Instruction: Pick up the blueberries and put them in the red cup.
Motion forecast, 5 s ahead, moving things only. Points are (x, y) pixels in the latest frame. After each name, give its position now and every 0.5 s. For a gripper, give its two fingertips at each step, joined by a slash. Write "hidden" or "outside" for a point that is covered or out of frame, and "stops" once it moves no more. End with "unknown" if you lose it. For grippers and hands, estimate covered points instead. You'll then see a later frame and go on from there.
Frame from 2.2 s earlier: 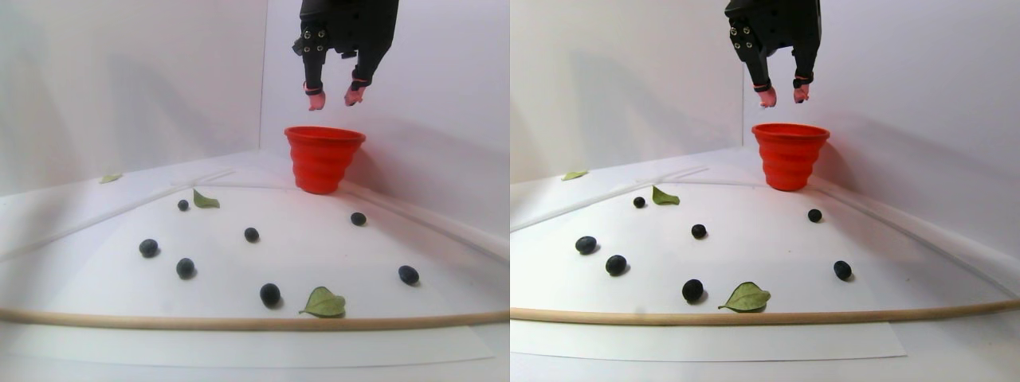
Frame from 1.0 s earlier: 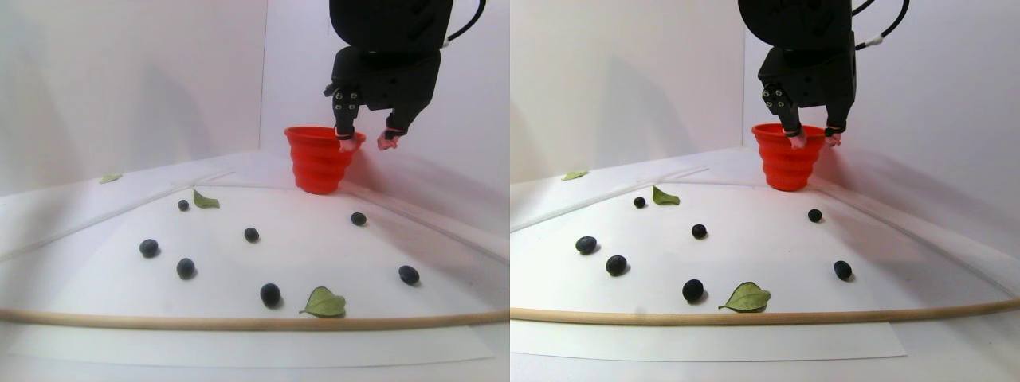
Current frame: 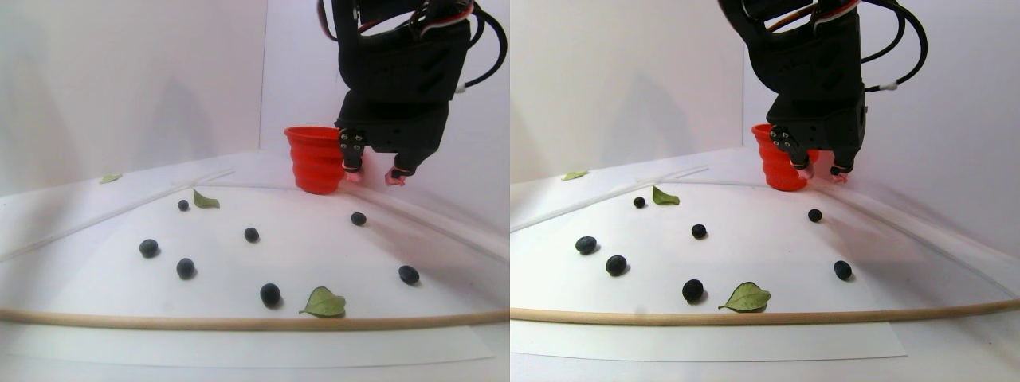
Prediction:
black gripper with pink tips: (354, 186)/(394, 183) (351, 193)/(389, 194) (348, 201)/(384, 205) (345, 205)/(381, 209) (342, 212)/(377, 215) (341, 215)/(376, 216) (342, 217)/(377, 219) (344, 218)/(377, 221) (348, 220)/(376, 221) (348, 216)/(376, 218) (345, 200)/(373, 201)

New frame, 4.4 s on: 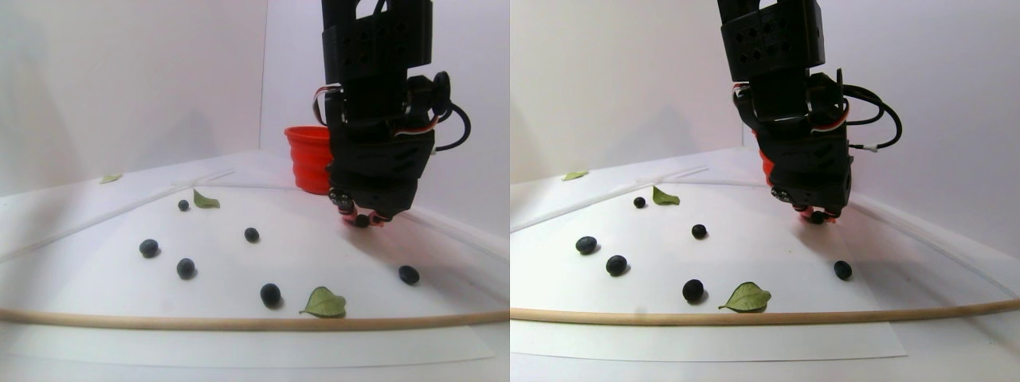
blueberry: (362, 220) (359, 204) (357, 188) (354, 172) (351, 156) (343, 137) (333, 124) (325, 121) (324, 103) hidden hidden
black gripper with pink tips: (349, 220)/(376, 221) (346, 203)/(374, 204) (343, 187)/(371, 187) (340, 170)/(368, 170) (336, 154)/(365, 153) (330, 137)/(357, 134) (320, 123)/(346, 121) (312, 121)/(338, 118) (312, 102)/(336, 100) (305, 98)/(330, 97) (294, 105)/(322, 104)

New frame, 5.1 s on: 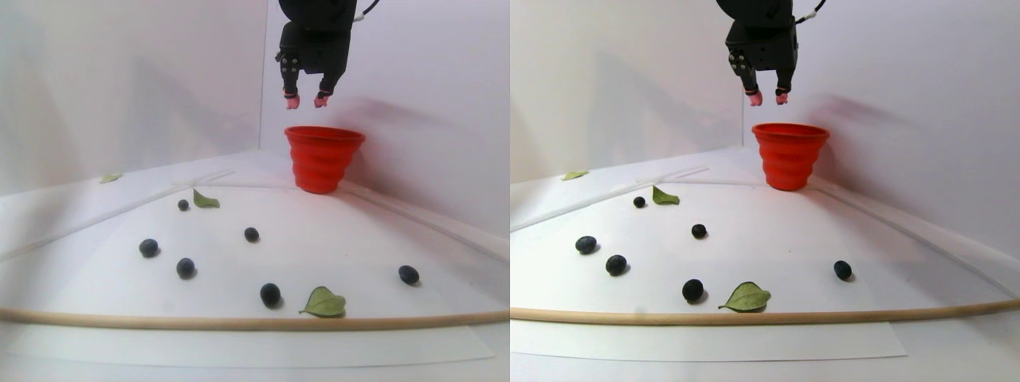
black gripper with pink tips: (292, 107)/(320, 105) (284, 103)/(314, 100) (277, 99)/(307, 96) (271, 105)/(302, 102) (266, 117)/(297, 116) (260, 129)/(292, 130) (252, 145)/(286, 148) (247, 180)/(280, 184) (245, 200)/(279, 207) (243, 212)/(275, 218) (239, 220)/(271, 227)

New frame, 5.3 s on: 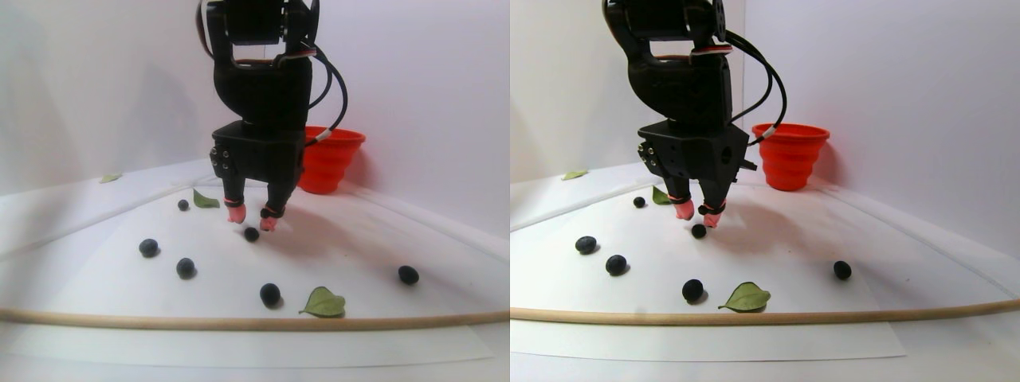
blueberry: (250, 234) (250, 234) (250, 234) (250, 234) (249, 234) (251, 226) (254, 201) (261, 173) (269, 155) (276, 136) (284, 119)
black gripper with pink tips: (237, 221)/(268, 229) (237, 229)/(268, 237) (237, 230)/(266, 238) (237, 231)/(264, 238) (238, 231)/(263, 237) (240, 223)/(264, 228) (243, 197)/(268, 202) (250, 170)/(274, 173) (257, 153)/(282, 154) (265, 136)/(289, 135) (271, 119)/(295, 117)

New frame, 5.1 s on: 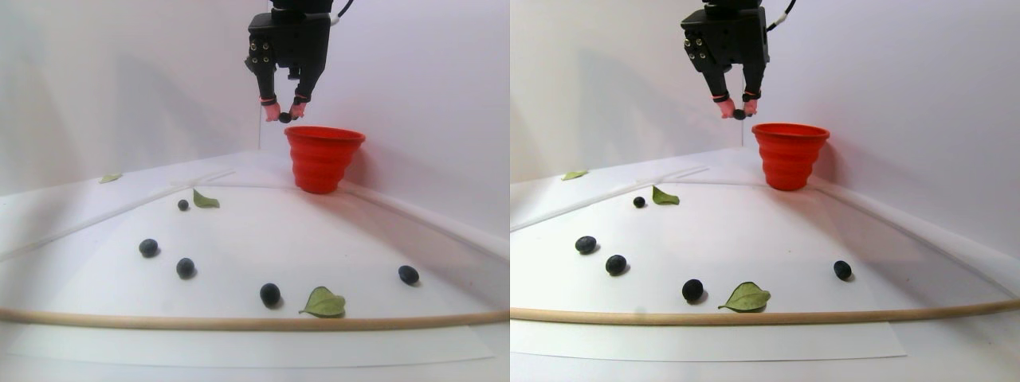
blueberry: (285, 116) (300, 102) (322, 105) (328, 108) (330, 115) (331, 131) hidden hidden hidden hidden hidden
black gripper with pink tips: (273, 116)/(296, 113) (287, 103)/(311, 99) (309, 105)/(335, 100) (316, 110)/(339, 105) (317, 116)/(341, 111) (318, 124)/(343, 119) (308, 122)/(335, 117) (294, 114)/(321, 111) (277, 119)/(305, 116) (254, 117)/(283, 115) (236, 119)/(266, 118)

